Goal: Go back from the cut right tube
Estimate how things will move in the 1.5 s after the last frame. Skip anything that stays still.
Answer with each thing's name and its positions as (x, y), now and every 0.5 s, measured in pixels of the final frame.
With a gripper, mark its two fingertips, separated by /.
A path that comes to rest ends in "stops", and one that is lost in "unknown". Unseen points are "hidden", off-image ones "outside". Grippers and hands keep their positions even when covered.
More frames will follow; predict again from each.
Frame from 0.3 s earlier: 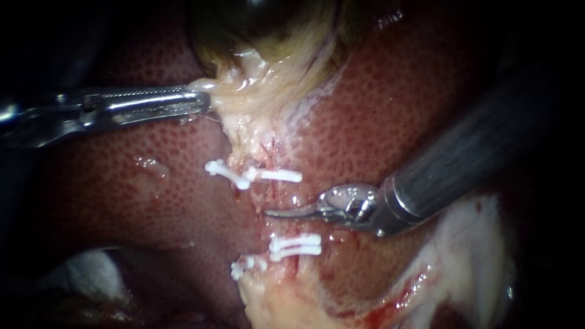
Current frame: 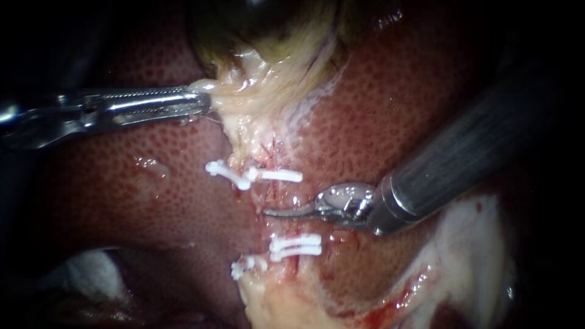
right gripper: (262, 211)/(262, 213) (267, 209)/(264, 234) (308, 196)/(311, 230) (348, 183)/(358, 226)

